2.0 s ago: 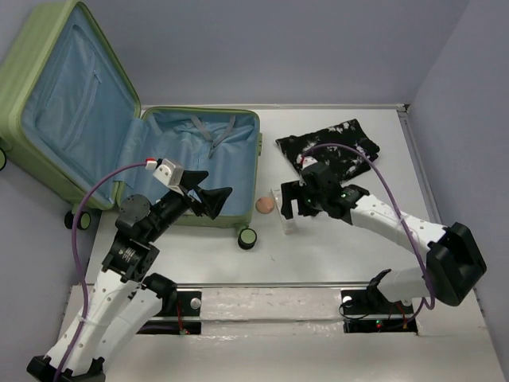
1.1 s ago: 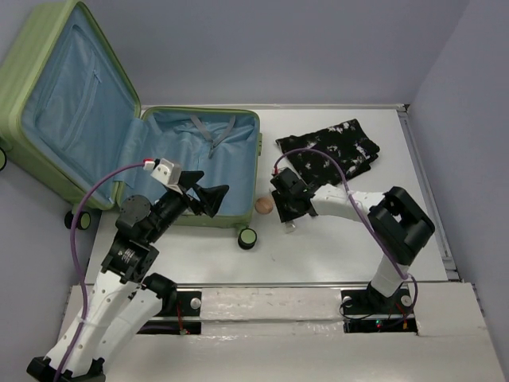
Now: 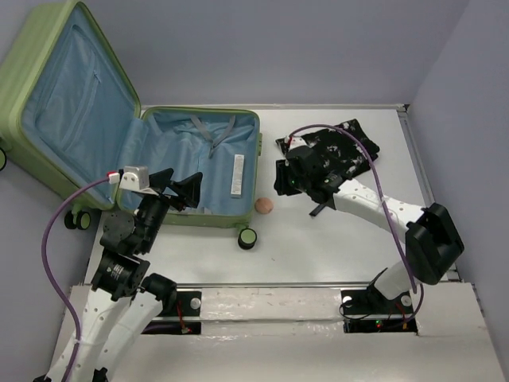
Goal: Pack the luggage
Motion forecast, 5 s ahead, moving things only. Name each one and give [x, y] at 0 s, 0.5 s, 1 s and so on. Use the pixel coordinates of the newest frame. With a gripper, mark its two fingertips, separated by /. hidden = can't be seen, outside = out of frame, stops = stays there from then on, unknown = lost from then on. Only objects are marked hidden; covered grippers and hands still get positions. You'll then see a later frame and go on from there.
round peach puff: [264, 205] [263, 205] [268, 205] [267, 185] [201, 186] [192, 171] [192, 171] [192, 171] [196, 172] stops
thin black cosmetic tube: [321, 206] [321, 206] hidden [321, 206] [321, 206] hidden [321, 206] [199, 166] [174, 175] [162, 178] [162, 178]
black and white folded garment: [328, 154] [328, 154] [328, 154] [328, 154] [328, 154] [328, 154] [328, 154] [328, 154] [328, 154] [332, 164] [340, 180]
robot's left gripper: [173, 168]/[200, 171] [175, 168]/[203, 171] [176, 168]/[203, 171] [175, 168]/[203, 171] [176, 168]/[204, 171] [175, 168]/[203, 171] [177, 168]/[205, 171] [179, 168]/[206, 170] [239, 152]/[264, 155] [284, 154]/[310, 156] [285, 164]/[310, 165]
robot's right gripper: [273, 187]/[281, 185] [266, 199]/[276, 198] [278, 200]/[278, 200] [275, 178]/[275, 178] [274, 181]/[292, 183] [319, 206]/[333, 211] [317, 194]/[318, 194] [231, 163]/[253, 162] [347, 169]/[363, 181] [343, 177]/[345, 178] [348, 195]/[364, 210]

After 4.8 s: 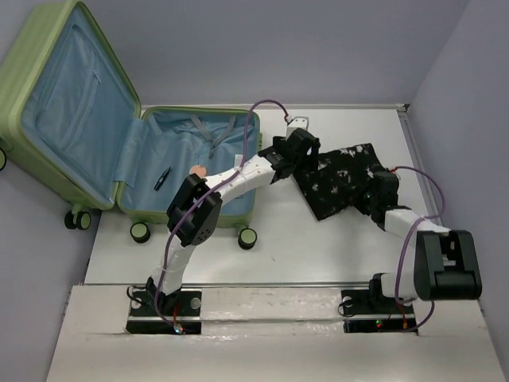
green hard-shell suitcase: [123, 131] [123, 131] [123, 131] [123, 131] [123, 131] [123, 131] [123, 131] [123, 131] [123, 131] [127, 131] [163, 134]
black and white folded garment: [338, 179] [343, 182] [342, 178] [340, 176] [289, 138] [205, 127] [176, 157] [176, 157] [176, 157] [176, 157] [181, 156]
robot's left gripper: [287, 160]/[312, 162] [285, 170]/[309, 170] [293, 172]/[308, 171] [301, 168]/[303, 168] [272, 104]/[273, 104] [143, 129]/[166, 112] [91, 179]/[115, 159] [58, 193]/[80, 163] [56, 185]/[65, 174] [67, 173]/[68, 172] [117, 168]/[119, 167]
robot's right gripper: [348, 196]/[353, 201] [369, 195]/[383, 215] [360, 184]/[367, 194] [359, 184]/[360, 185] [331, 126]/[332, 127] [205, 148]/[223, 153] [204, 158]/[223, 157] [225, 184]/[242, 177] [231, 196]/[249, 190] [250, 179]/[270, 177] [257, 181]/[258, 181]

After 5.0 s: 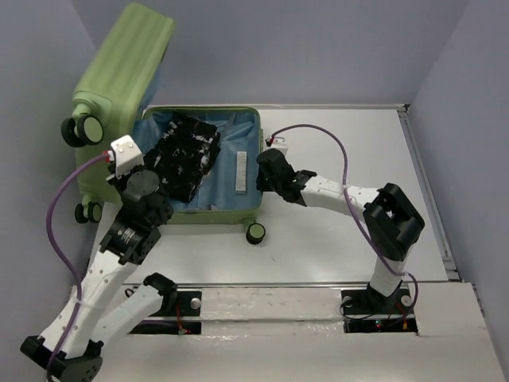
green hard-shell suitcase: [163, 134] [204, 145] [219, 152] [228, 156] [228, 156] [233, 156] [241, 158] [247, 162] [244, 163] [245, 163] [249, 164]
slim white box: [241, 172] [262, 173] hidden hidden hidden hidden hidden hidden hidden hidden hidden
black and white folded garment: [181, 156] [200, 156] hidden hidden hidden hidden hidden hidden hidden hidden hidden
robot's left gripper: [118, 168]/[119, 167] [181, 189]/[184, 189] [240, 187]/[268, 204] [149, 132]/[170, 124] [138, 158]/[138, 157] [165, 175]/[165, 175] [194, 203]/[194, 203] [172, 144]/[175, 144] [154, 107]/[159, 104] [162, 105]/[166, 102] [184, 138]/[186, 137]
robot's right gripper: [257, 181]/[258, 181] [282, 181]/[283, 181] [305, 179]/[315, 181] [318, 175]/[318, 175] [306, 177]/[306, 177] [296, 178]/[296, 178] [294, 120]/[306, 122] [316, 121]/[316, 121] [290, 211]/[290, 211] [292, 208]/[292, 208] [302, 197]/[302, 197]

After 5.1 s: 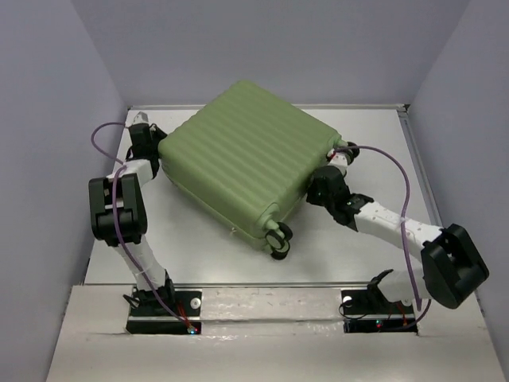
green hard-shell suitcase: [250, 164] [247, 156] [244, 158] [248, 157] [256, 153] [256, 153] [258, 152] [261, 150] stops
robot's left gripper: [182, 144]/[183, 143] [186, 193]/[187, 192] [221, 217]/[223, 216] [223, 213]/[225, 212] [221, 202]/[225, 201] [237, 219]/[240, 219] [251, 219]/[254, 219] [261, 214]/[264, 214] [254, 212]/[259, 212] [185, 118]/[204, 112] [163, 122]/[173, 111]
robot's right gripper: [305, 191]/[305, 191] [294, 140]/[301, 141] [262, 94]/[280, 98] [307, 142]/[307, 142] [288, 223]/[295, 219] [285, 216]/[292, 211] [284, 215]/[284, 215] [277, 234]/[277, 234] [258, 226]/[258, 226] [276, 241]/[280, 241] [332, 198]/[332, 198]

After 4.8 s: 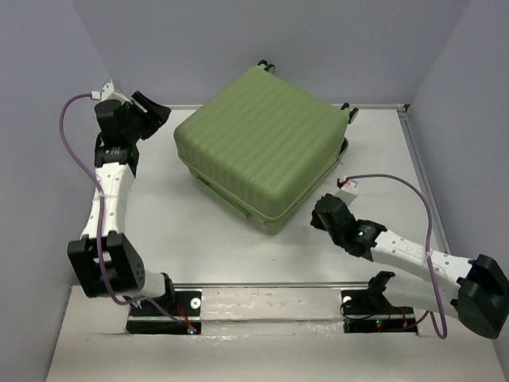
green hard-shell suitcase: [262, 149] [262, 149] [253, 155] [249, 158] [252, 158] [252, 158] [252, 157] [254, 156] [272, 155] [279, 156] [282, 157]
robot's left gripper: [158, 119]/[170, 108] [186, 131]/[194, 121] [181, 154]/[189, 145] [175, 185]/[185, 175] [164, 166]/[181, 156] [172, 194]/[183, 185] [178, 195]/[182, 191] [190, 196]/[190, 196] [215, 194]/[215, 194] [221, 200]/[221, 200] [212, 192]/[222, 186]
robot's right gripper: [314, 211]/[314, 211] [325, 191]/[325, 191] [309, 174]/[312, 175] [304, 154]/[317, 158] [337, 137]/[337, 137] [309, 212]/[314, 210] [310, 210]/[319, 209] [310, 205]/[310, 205] [277, 220]/[277, 220] [230, 232]/[230, 232] [228, 263]/[247, 245]

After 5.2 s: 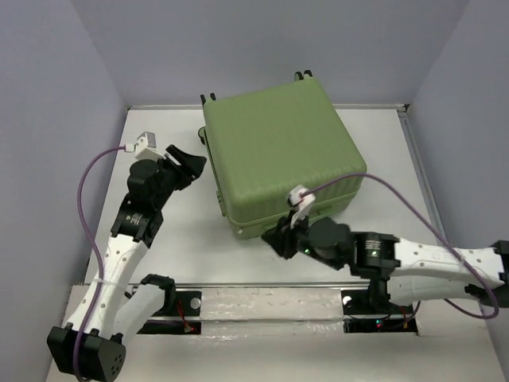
green hard-shell suitcase: [282, 157] [282, 157] [277, 154] [256, 154] [256, 154] [256, 154] [256, 154] [256, 154] [256, 154] [258, 149] [263, 147]
robot's left gripper: [192, 166]/[205, 158] [200, 185]/[210, 179] [231, 203]/[241, 200] [236, 213]/[251, 211] [173, 141]/[195, 133] [160, 157]/[169, 140] [165, 150]/[169, 132] [166, 166]/[170, 161] [223, 210]/[225, 209] [234, 208]/[237, 206] [254, 210]/[257, 209]
robot's right gripper: [262, 231]/[265, 229] [335, 113]/[358, 122] [309, 107]/[328, 111] [274, 92]/[292, 96] [278, 70]/[291, 65] [253, 243]/[263, 228] [260, 258]/[269, 248] [276, 241]/[287, 234] [270, 233]/[279, 228] [276, 230]/[276, 229] [236, 240]/[236, 240]

